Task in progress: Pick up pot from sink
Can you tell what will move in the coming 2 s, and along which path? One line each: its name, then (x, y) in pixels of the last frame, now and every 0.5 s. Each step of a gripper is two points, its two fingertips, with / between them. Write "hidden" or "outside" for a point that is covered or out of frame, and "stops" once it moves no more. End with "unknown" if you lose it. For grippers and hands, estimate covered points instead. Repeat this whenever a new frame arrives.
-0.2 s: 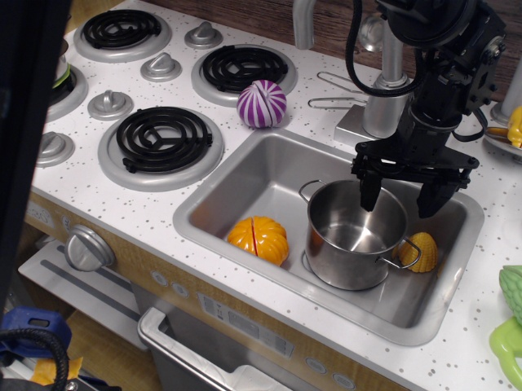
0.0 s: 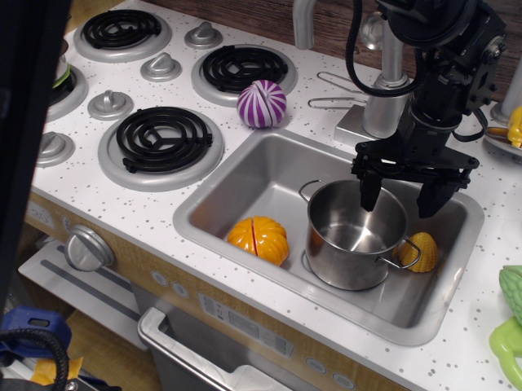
steel pot: (356, 235) (355, 235) (353, 235) (338, 240) (329, 242)
black gripper: (368, 210)/(425, 217) (359, 230)/(415, 235) (352, 245)/(408, 250) (361, 246)/(390, 251) (366, 247)/(379, 251)

